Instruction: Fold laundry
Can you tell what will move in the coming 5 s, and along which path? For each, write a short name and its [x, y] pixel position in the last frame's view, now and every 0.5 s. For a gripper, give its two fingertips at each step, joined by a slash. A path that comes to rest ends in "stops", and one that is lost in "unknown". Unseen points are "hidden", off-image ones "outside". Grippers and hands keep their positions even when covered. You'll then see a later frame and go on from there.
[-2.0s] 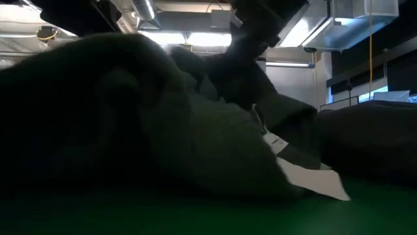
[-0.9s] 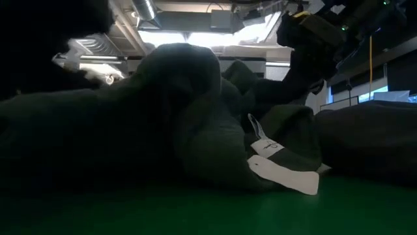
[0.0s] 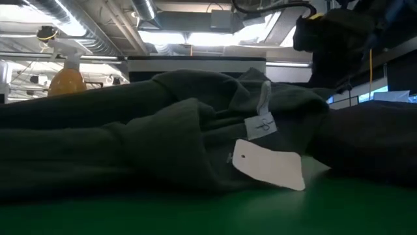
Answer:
dark green shirt: [163, 136] [166, 140] [166, 141] [165, 142] [162, 143] [160, 145] [154, 145] [147, 144] stops
robot's left gripper: outside outside outside outside [85, 46]/[72, 34] [138, 102]/[135, 103] [130, 145]/[128, 149] [71, 143]/[67, 149] [80, 138]/[76, 145] [126, 100]/[125, 104] [123, 73]/[110, 65]
robot's right gripper: [301, 103]/[301, 103] [306, 94]/[306, 95] [310, 81]/[307, 88] [301, 66]/[296, 77] [284, 32]/[277, 45] [226, 67]/[224, 74] [217, 141]/[217, 141] [270, 156]/[270, 156] [289, 124]/[289, 124] [245, 95]/[245, 95] [245, 126]/[245, 126]

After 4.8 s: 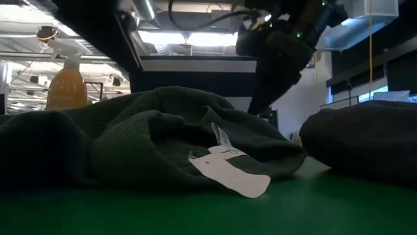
dark green shirt: [147, 144] [145, 144] [140, 145] [140, 145] [140, 145] [140, 145] [114, 155] [109, 155] [109, 155] [120, 160] [134, 166]
robot's left gripper: [142, 77]/[137, 74] outside outside outside [104, 112]/[96, 111] outside outside outside [47, 98]/[47, 98] [75, 135]/[75, 135] [67, 126]/[67, 126]
robot's right gripper: [248, 116]/[248, 116] [249, 127]/[249, 127] [300, 105]/[300, 106] [240, 90]/[239, 91] [205, 83]/[205, 83] [203, 85]/[203, 85] [204, 86]/[204, 86] [201, 88]/[201, 88] [190, 154]/[191, 154] [243, 158]/[243, 158] [291, 153]/[291, 152]

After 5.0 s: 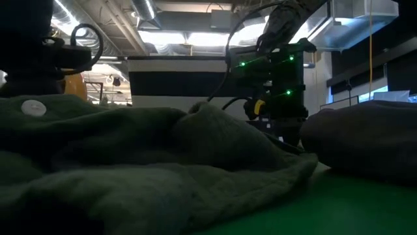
dark green shirt: [134, 166] [134, 166] [134, 166] [136, 166] [137, 166] [137, 166] [136, 169] [144, 172] stops
robot's left gripper: [67, 126]/[67, 126] [100, 119]/[100, 119] [123, 142]/[123, 142] [90, 144]/[90, 144] [125, 113]/[125, 113] [138, 131]/[138, 131] [104, 153]/[104, 153] [122, 129]/[122, 129] [132, 102]/[132, 102] [95, 101]/[95, 101] [84, 150]/[84, 150]
robot's right gripper: [291, 153]/[291, 152] [272, 155]/[272, 155] [278, 157]/[278, 157] [303, 152]/[303, 152] [280, 122]/[280, 121] [259, 151]/[259, 151] [277, 162]/[277, 161] [284, 145]/[284, 145] [279, 127]/[279, 127] [247, 85]/[247, 85] [241, 132]/[241, 132]

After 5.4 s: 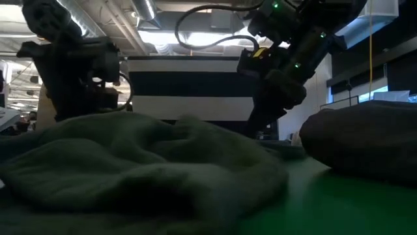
dark green shirt: [134, 174] [132, 174] [132, 174] [132, 174] [132, 174] [133, 174] [135, 173] [132, 167] [128, 153] [125, 139] [120, 137]
robot's left gripper: [91, 149]/[91, 149] [115, 124]/[115, 124] [157, 58]/[157, 58] [155, 56]/[155, 56] [155, 56]/[155, 56] [154, 56]/[154, 56] [155, 52]/[155, 52] [147, 45]/[147, 45] [146, 23]/[146, 23] outside outside
robot's right gripper: [243, 135]/[243, 135] [254, 122]/[254, 122] [259, 117]/[258, 117] [279, 134]/[251, 116] [237, 108]/[230, 101] [252, 156]/[251, 155] [266, 159]/[264, 160] [234, 107]/[233, 109] [174, 39]/[174, 45] [150, 16]/[152, 22] [155, 34]/[157, 38]

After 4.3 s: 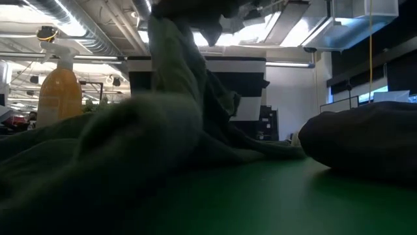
dark green shirt: [127, 140] [122, 138] [117, 135] [114, 134] [115, 134] [114, 128] [101, 104] [101, 102] [113, 103] [133, 107] [126, 105]
robot's left gripper: outside outside [150, 18]/[153, 4] [161, 73]/[179, 48] [165, 81]/[180, 64] [154, 58]/[154, 58] outside outside outside outside outside
robot's right gripper: [154, 15]/[155, 21] [154, 31]/[155, 35] [161, 43]/[162, 47] [160, 43]/[162, 46] [162, 43]/[163, 46] [259, 73]/[252, 73] [279, 126]/[266, 118] [302, 160]/[289, 151] [306, 151]/[304, 150] [305, 112]/[305, 112] [265, 73]/[265, 73]

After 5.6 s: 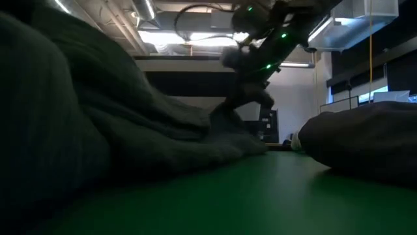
dark green shirt: [88, 121] [85, 121] [83, 121] [81, 121] [79, 121] [78, 121] [77, 121] [80, 121] [79, 122] [75, 124] [75, 124]
robot's right gripper: [223, 109]/[223, 109] [210, 123]/[209, 120] [246, 125]/[240, 118] [247, 141]/[247, 141] [255, 145]/[255, 145] [270, 144]/[270, 144] [246, 113]/[246, 113] [253, 155]/[253, 155] [263, 148]/[263, 148] [228, 98]/[228, 98] [202, 109]/[202, 109]

